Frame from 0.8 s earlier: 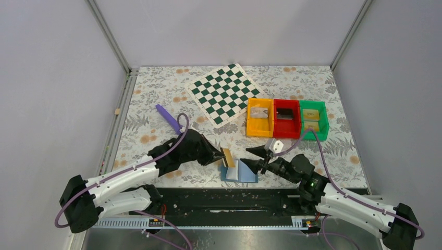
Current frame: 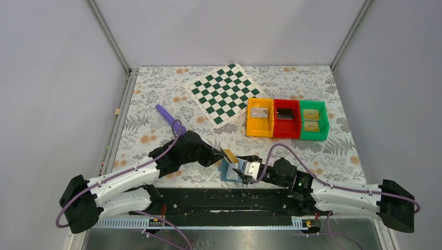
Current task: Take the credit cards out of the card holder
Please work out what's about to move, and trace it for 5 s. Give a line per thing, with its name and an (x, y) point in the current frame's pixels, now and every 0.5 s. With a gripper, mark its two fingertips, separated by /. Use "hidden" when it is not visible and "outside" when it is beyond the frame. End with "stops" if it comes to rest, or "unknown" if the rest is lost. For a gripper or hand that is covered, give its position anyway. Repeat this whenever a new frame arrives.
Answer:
gold credit card: (231, 156) (233, 152) (236, 149) (238, 146) (239, 146) (240, 145) (240, 145) (241, 144) (242, 143) (248, 136) (283, 116)
robot's left gripper: (226, 155)/(226, 155) (226, 157)/(228, 151) (213, 147)/(223, 143) (218, 149)/(226, 150) (230, 148)/(234, 148) (233, 147)/(233, 147) (233, 147)/(233, 147) (233, 147)/(233, 147) (233, 148)/(233, 148) (229, 151)/(235, 149) (212, 141)/(227, 143)
robot's right gripper: (233, 168)/(236, 156) (234, 156)/(234, 156) (237, 149)/(237, 149) (243, 147)/(243, 147) (244, 148)/(244, 148) (245, 146)/(245, 146) (244, 150)/(248, 147) (247, 144)/(253, 141) (247, 142)/(250, 141) (255, 132)/(255, 132) (299, 99)/(299, 99)

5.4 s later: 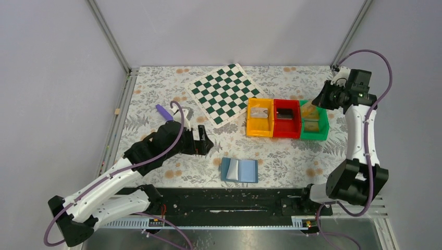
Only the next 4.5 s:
robot's left gripper: (194, 141)/(213, 144) (183, 135)/(203, 136) (184, 134)/(205, 135) (184, 134)/(205, 134) (186, 133)/(206, 133) (186, 134)/(206, 134) (185, 137)/(205, 136) (180, 129)/(201, 130) (181, 134)/(201, 136) (180, 143)/(198, 146)
robot's right gripper: (314, 102)/(314, 102) (319, 100)/(319, 100) (317, 103)/(317, 103) (315, 101)/(315, 101) (314, 103)/(314, 103) (316, 103)/(319, 104) (321, 93)/(325, 95) (294, 96)/(300, 99) (273, 136)/(290, 138) (277, 153)/(292, 151)

